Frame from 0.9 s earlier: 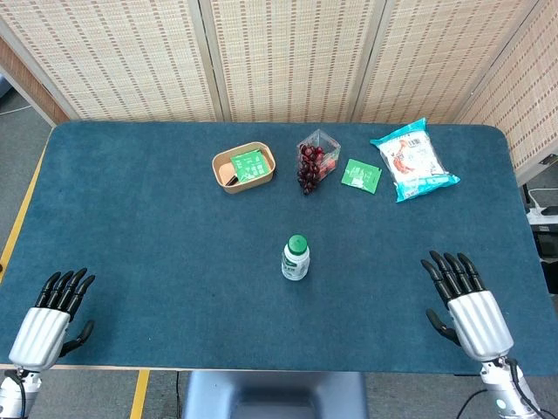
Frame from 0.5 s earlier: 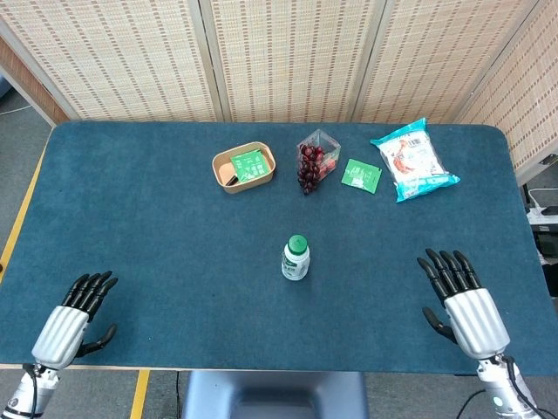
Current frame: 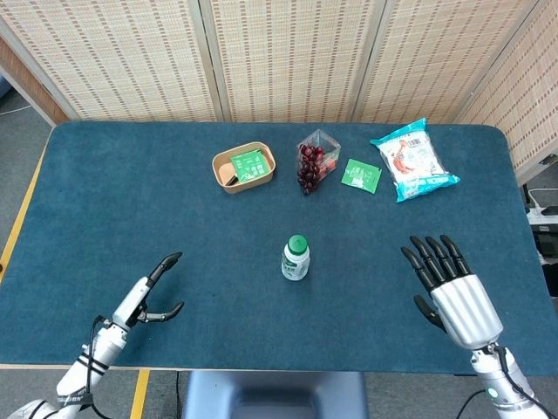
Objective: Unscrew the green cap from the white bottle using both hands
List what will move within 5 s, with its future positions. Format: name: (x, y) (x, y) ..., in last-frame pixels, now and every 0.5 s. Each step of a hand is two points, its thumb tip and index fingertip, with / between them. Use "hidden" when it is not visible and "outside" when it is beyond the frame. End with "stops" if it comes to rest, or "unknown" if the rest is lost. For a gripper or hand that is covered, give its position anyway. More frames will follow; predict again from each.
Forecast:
white bottle: (296, 262) (296, 262) (296, 262) (297, 263) (295, 266) (287, 270) (283, 272) stops
green bottle cap: (297, 244) (297, 244) (297, 244) (300, 246) (297, 249) (289, 253) (288, 256) (287, 254) (286, 253) (287, 256) (287, 259)
left robot hand: (182, 304)/(180, 254) (255, 283)/(251, 237) (289, 279)/(288, 231) (303, 275)/(301, 234) (303, 274)/(294, 240) (296, 277)/(284, 243) (293, 281)/(282, 247) stops
right robot hand: (416, 297)/(402, 249) (420, 293)/(408, 244) (427, 287)/(418, 235) (427, 284)/(418, 232) (398, 279)/(379, 229) (360, 277)/(332, 235) (342, 277)/(314, 242) (330, 274)/(307, 247) (321, 271)/(299, 245) (310, 270)/(290, 244) (304, 276)/(278, 250)

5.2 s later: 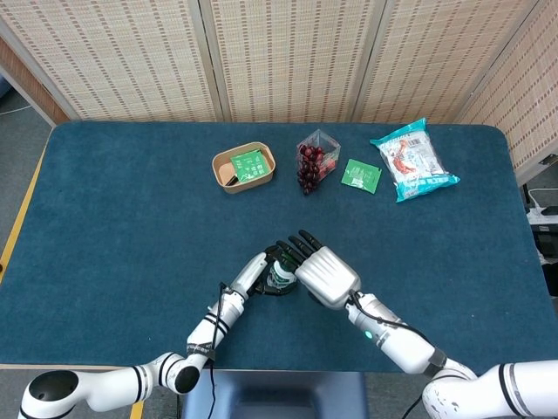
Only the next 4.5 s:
white bottle: (282, 275) (282, 276) (282, 276) (280, 273) (281, 274) (281, 275) (282, 277) (281, 278) (277, 276) (267, 273)
green bottle cap: (287, 260) (289, 263) (289, 262) (286, 257) (287, 259) (287, 262) (288, 265) (289, 266) (303, 258) (338, 264)
left robot hand: (295, 284)/(282, 250) (295, 285)/(284, 251) (295, 285)/(283, 251) (291, 285)/(280, 248) (294, 285)/(282, 249) (294, 286)/(283, 251) (294, 287)/(284, 252) (294, 288)/(284, 252) (288, 289)/(282, 254) (276, 288)/(279, 243)
right robot hand: (301, 278)/(274, 252) (307, 278)/(281, 245) (312, 283)/(285, 251) (298, 289)/(268, 264) (305, 276)/(282, 248) (301, 275)/(283, 252) (298, 275)/(279, 252) (296, 274)/(278, 251) (313, 269)/(300, 246) (349, 271)/(331, 232)

